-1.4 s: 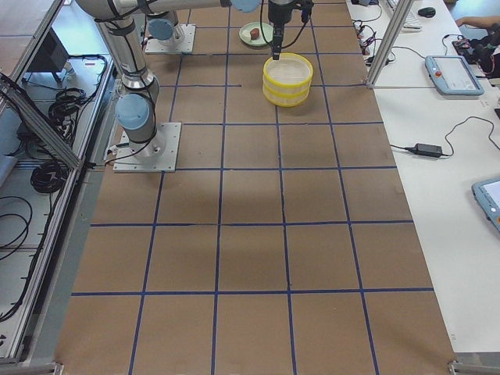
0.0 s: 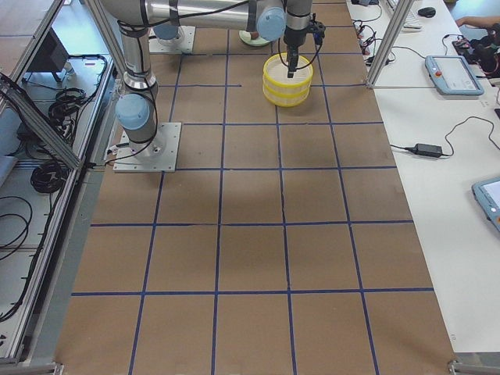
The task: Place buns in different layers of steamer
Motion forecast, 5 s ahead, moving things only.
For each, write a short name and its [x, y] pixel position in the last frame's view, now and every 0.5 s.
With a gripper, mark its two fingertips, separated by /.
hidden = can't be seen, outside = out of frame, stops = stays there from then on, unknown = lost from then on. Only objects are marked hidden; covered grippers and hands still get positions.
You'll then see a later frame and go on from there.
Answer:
yellow steamer layer: [287, 76] [287, 76] [287, 76] [288, 76] [289, 77] [292, 86] [295, 94] [296, 97] [297, 98] [297, 97] [296, 86]
right gripper: [290, 78]/[291, 73] [291, 84]/[292, 78] [292, 90]/[293, 84] [293, 94]/[293, 88] [291, 91]/[291, 88] [297, 103]/[297, 100] [303, 114]/[304, 111] [304, 118]/[305, 115] [303, 119]/[303, 116] [301, 118]/[302, 115] [297, 105]/[298, 102]
left gripper: outside outside outside [246, 31]/[257, 32] [248, 32]/[255, 34] [256, 30]/[262, 31] [264, 28]/[268, 28] [270, 32]/[274, 32] [276, 39]/[280, 39] [280, 45]/[284, 45] [273, 39]/[277, 39]

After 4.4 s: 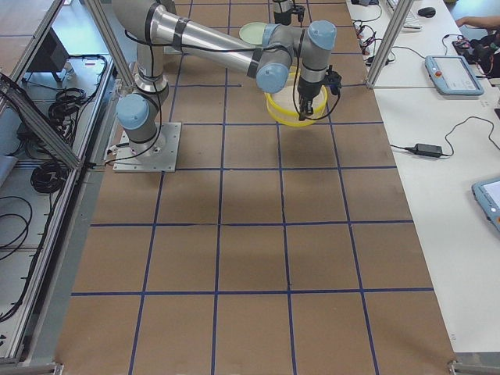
yellow steamer layer: [297, 98] [296, 87] [295, 77] [293, 74] [292, 75] stops
right gripper: [302, 120]/[302, 117] [298, 107]/[299, 104] [294, 94]/[295, 91] [292, 90]/[293, 87] [291, 91]/[292, 88] [289, 92]/[290, 89] [288, 93]/[289, 88] [288, 92]/[289, 86] [289, 79]/[290, 74] [285, 72]/[286, 67] [278, 66]/[279, 61]
left gripper: [280, 45]/[285, 45] [274, 40]/[278, 40] [267, 34]/[272, 34] [267, 31]/[271, 31] [270, 27]/[274, 27] [272, 21]/[275, 19] [279, 19]/[280, 16] [284, 18]/[284, 13] outside outside outside

